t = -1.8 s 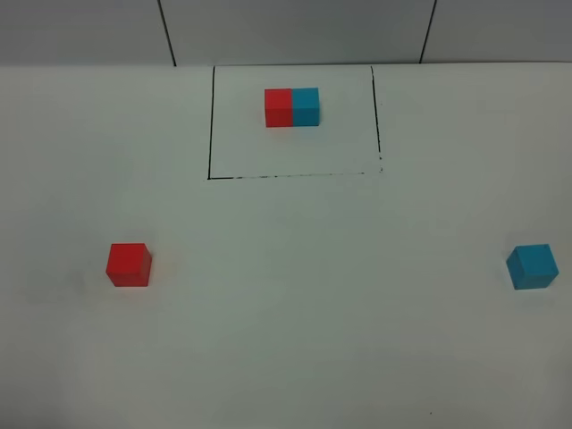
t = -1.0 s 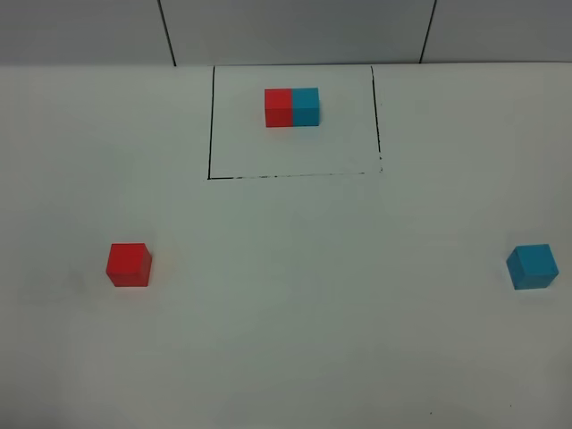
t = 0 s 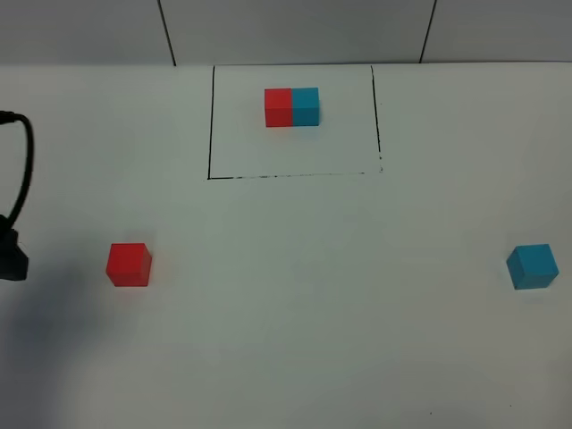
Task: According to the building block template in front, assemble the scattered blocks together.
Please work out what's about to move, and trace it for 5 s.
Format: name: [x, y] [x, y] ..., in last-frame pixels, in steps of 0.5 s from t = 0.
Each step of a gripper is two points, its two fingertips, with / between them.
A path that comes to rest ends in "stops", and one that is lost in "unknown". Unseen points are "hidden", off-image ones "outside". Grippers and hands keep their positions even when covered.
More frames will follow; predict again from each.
red cube: [129, 265] [129, 265] [129, 265] [129, 265] [129, 265] [162, 255] [216, 237] [271, 219] [279, 218] stops
left gripper: outside outside [76, 260]/[149, 262] [90, 268]/[160, 271] [102, 271]/[156, 275] [145, 257]/[176, 268] [207, 236]/[221, 257] [269, 214]/[265, 245] [279, 212]/[276, 247] [279, 213]/[279, 248] [280, 209]/[280, 253]

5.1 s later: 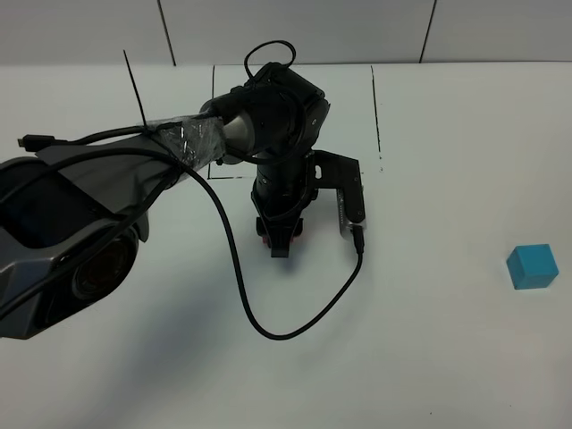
left gripper: [280, 207]/[280, 254] [275, 186]/[277, 225] [243, 147]/[255, 183] [125, 107]/[165, 141] [24, 150]/[64, 164] outside outside outside outside outside outside

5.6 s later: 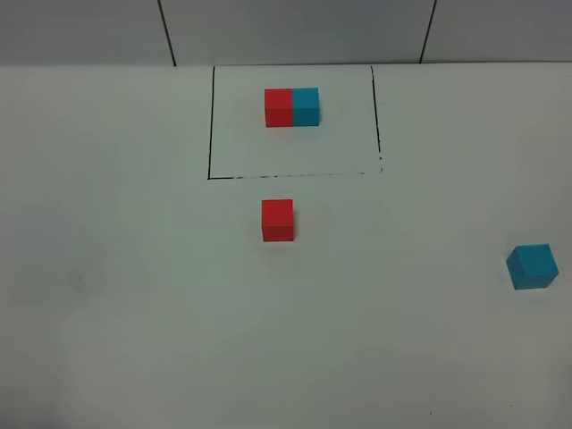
blue cube: [533, 266] [533, 266] [533, 266] [533, 266] [533, 266] [533, 266] [533, 266] [495, 246] [415, 208] [392, 210] [367, 213]
right gripper: outside outside outside outside [501, 265]/[567, 254] [504, 270]/[568, 260] [511, 282]/[559, 274] [480, 262]/[512, 249] [422, 240]/[419, 205] [415, 243]/[403, 206] [388, 244]/[379, 208]

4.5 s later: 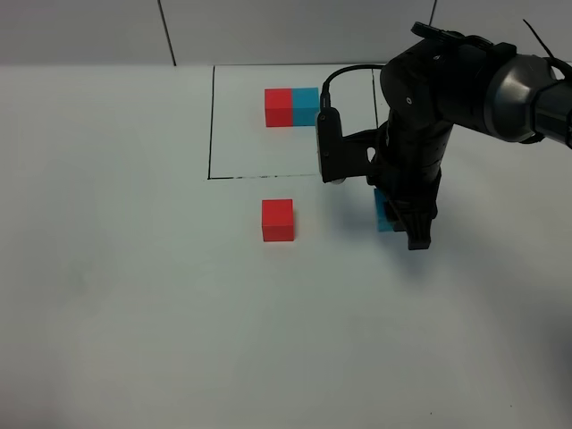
blue cube: [391, 210] [366, 214] [341, 217] [323, 219] [313, 220] [310, 220] stops
right gripper: [415, 243]/[403, 206] [387, 244]/[378, 208] [360, 245]/[352, 210] [340, 246]/[334, 211] [331, 248]/[327, 212] [328, 248]/[324, 212] [327, 248]/[324, 211] [329, 243]/[330, 206] [334, 235]/[338, 199] [338, 226]/[346, 192] [398, 192]/[424, 163]

